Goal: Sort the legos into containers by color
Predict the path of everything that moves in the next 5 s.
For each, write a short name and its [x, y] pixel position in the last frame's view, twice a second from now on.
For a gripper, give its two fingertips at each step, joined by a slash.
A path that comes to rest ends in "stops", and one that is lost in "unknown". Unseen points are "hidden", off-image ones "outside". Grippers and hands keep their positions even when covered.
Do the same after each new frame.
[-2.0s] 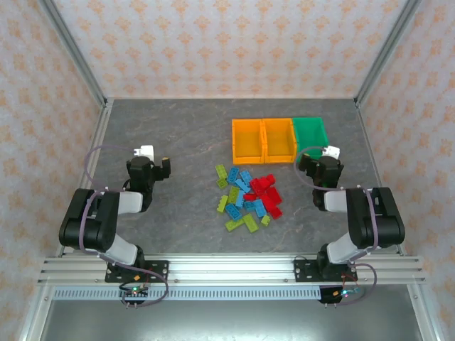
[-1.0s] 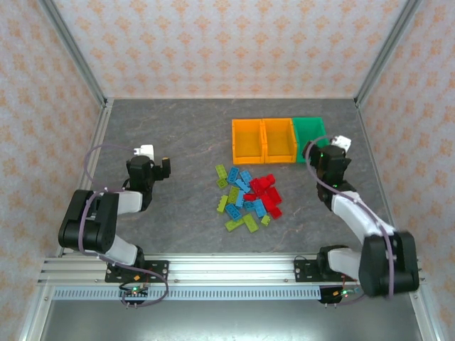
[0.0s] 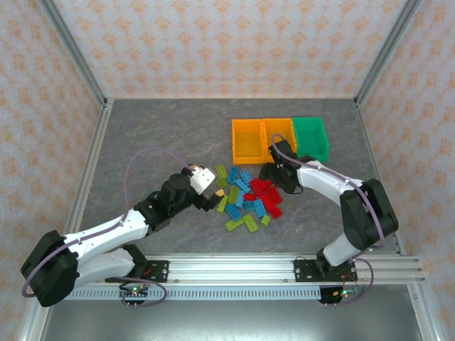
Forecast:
small red lego brick: [270, 179] [270, 179] [270, 178] hidden [303, 142] hidden hidden hidden hidden hidden [306, 146]
long green lego brick: [221, 171] [221, 171] [221, 171] [221, 171] [221, 171] [221, 171] [223, 171] [227, 161] [234, 151] [248, 140] [248, 138]
robot's left gripper: [202, 170]/[221, 189] [200, 170]/[219, 188] [198, 169]/[218, 187] [195, 168]/[216, 185] [181, 160]/[207, 167] [202, 166]/[219, 160] [212, 171]/[226, 166] [210, 174]/[216, 173] [232, 136]/[239, 135] [238, 128]/[252, 129] [208, 127]/[223, 130]
robot's right gripper: [265, 176]/[283, 183] [266, 172]/[279, 182] [273, 173]/[279, 178] [316, 125]/[321, 131] [307, 125]/[316, 135] [275, 138]/[291, 146] [271, 152]/[288, 158] [272, 151]/[290, 158] [274, 151]/[291, 158] [279, 151]/[298, 159] [257, 173]/[275, 175]

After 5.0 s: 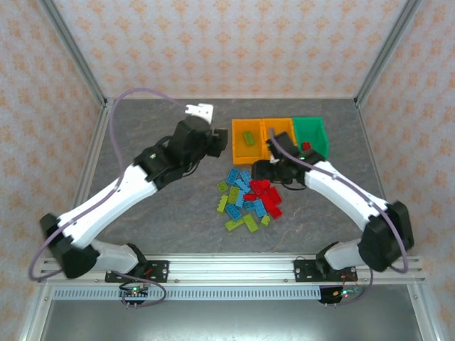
long blue lego brick: [232, 176] [232, 177] [232, 178] [232, 177] [232, 176] hidden hidden [277, 144] stops
robot's left gripper: [207, 128]/[222, 130] [161, 151]/[179, 156] [158, 158]/[175, 164] [155, 158]/[174, 165] [167, 167]/[192, 184] [174, 170]/[198, 190] stops
robot's right gripper: [256, 174]/[275, 175] [230, 172]/[245, 173] [226, 174]/[239, 175] [227, 176]/[238, 177] [231, 167]/[237, 168] [279, 123]/[285, 124] [279, 130]/[292, 133] [244, 176]/[258, 173] [246, 183]/[255, 179] [252, 187]/[262, 184] [264, 174]/[285, 174]

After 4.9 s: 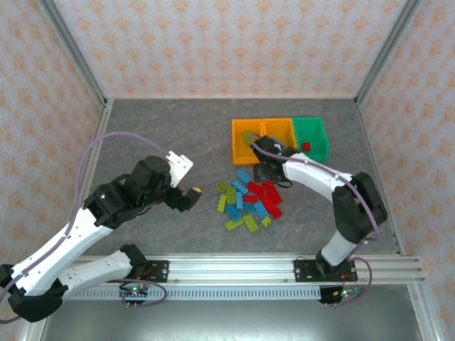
square red lego brick: [268, 185] [268, 185] hidden hidden hidden [306, 136] stops
small green lego brick: [221, 187] [221, 187] [221, 187] [221, 187] [221, 187] [221, 188] [221, 190] [222, 189] hidden [247, 151] hidden
robot's left gripper: [174, 169]/[197, 189] [173, 169]/[197, 188] [174, 169]/[197, 189] [169, 167]/[194, 186] [180, 171]/[205, 174] [208, 181]/[226, 181] [214, 185]/[228, 182] [218, 184]/[225, 183] [242, 123]/[249, 123] [242, 125]/[255, 126] [194, 127]/[215, 132]
robot's right gripper: [261, 176]/[280, 175] [263, 182]/[276, 185] [277, 166]/[286, 170] [308, 127]/[316, 134] [301, 134]/[316, 145] [285, 166]/[302, 174] [286, 168]/[303, 177] [282, 172]/[300, 180] [283, 171]/[300, 180] [283, 170]/[304, 180] [250, 173]/[272, 175]

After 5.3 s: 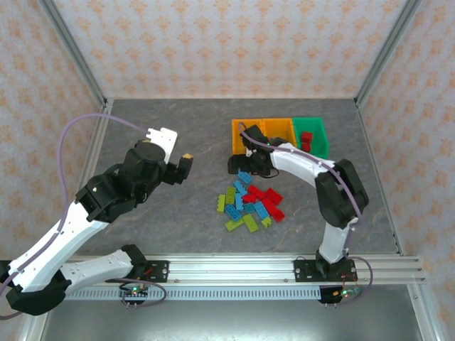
long blue lego brick: [243, 175] [246, 178] [250, 180] hidden [278, 137] stops
robot's left gripper: [157, 144]/[186, 155] [147, 154]/[178, 166] [154, 156]/[183, 169] [155, 156]/[184, 170] [155, 156]/[183, 169] [193, 174]/[214, 175] [215, 193]/[225, 194] [215, 198]/[225, 199] [224, 188]/[229, 188] [246, 121]/[251, 121] [237, 127]/[249, 128]
robot's right gripper: [233, 170]/[255, 170] [238, 175]/[251, 174] [253, 179]/[260, 178] [277, 131]/[283, 132] [276, 125]/[289, 128] [259, 156]/[275, 158] [261, 168]/[277, 172] [260, 168]/[276, 172] [260, 167]/[276, 172] [266, 161]/[282, 166] [268, 164]/[286, 169]

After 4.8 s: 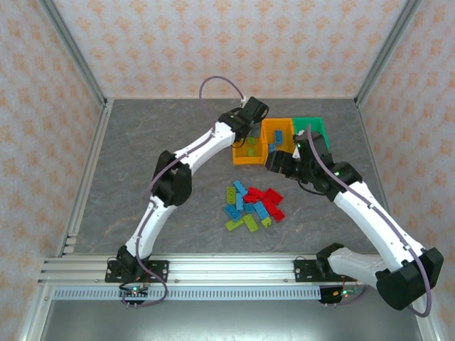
long red lego brick: [256, 193] [256, 193] [257, 193] [251, 190] [249, 185] hidden hidden hidden [303, 138] stops
long green lego brick: [231, 195] [231, 195] [230, 195] [228, 196] [212, 200] [208, 200] [208, 200] [208, 200] [208, 201] [206, 203] [205, 205]
long blue lego brick: [240, 188] [240, 188] [239, 188] [237, 189] [229, 188] stops
robot's left gripper: [243, 125]/[254, 126] [206, 133]/[220, 137] [167, 160]/[191, 175] [169, 164]/[193, 181] [170, 166]/[194, 182] [173, 167]/[197, 185] [184, 174]/[204, 196] [183, 174]/[204, 195] [175, 166]/[200, 178] [188, 187]/[207, 181] [197, 204]/[211, 198]
robot's right gripper: [270, 161]/[287, 166] [256, 182]/[272, 182] [251, 190]/[265, 187] [245, 189]/[260, 186] [243, 186]/[258, 184] [249, 180]/[257, 181] [260, 174]/[265, 175] [309, 131]/[313, 133] [304, 133]/[316, 141] [267, 170]/[284, 174] [276, 180]/[292, 184]

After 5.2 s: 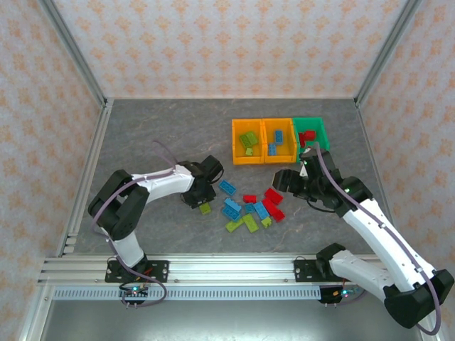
long green lego brick: [204, 206] hidden [240, 149] hidden hidden hidden hidden [240, 150] stops
long blue lego brick: [227, 188] [227, 188] [227, 188] [227, 188] [227, 188] [236, 178] [251, 161] [266, 144] [271, 136] stops
robot's left gripper: [199, 204]/[206, 200] [235, 150]/[242, 149] [241, 126]/[248, 126] [228, 129]/[242, 130] [179, 153]/[198, 162] [177, 173]/[200, 193] [172, 173]/[195, 193] [170, 172]/[194, 192] [169, 172]/[193, 191] [174, 175]/[197, 195] [174, 176]/[197, 196]
robot's right gripper: [277, 181]/[294, 186] [275, 173]/[292, 179] [276, 172]/[294, 179] [267, 173]/[286, 178] [221, 178]/[238, 172] [226, 186]/[232, 183] [240, 160]/[247, 159] [272, 130]/[281, 131] [272, 134]/[286, 137] [265, 190]/[288, 191] [263, 193]/[283, 195]

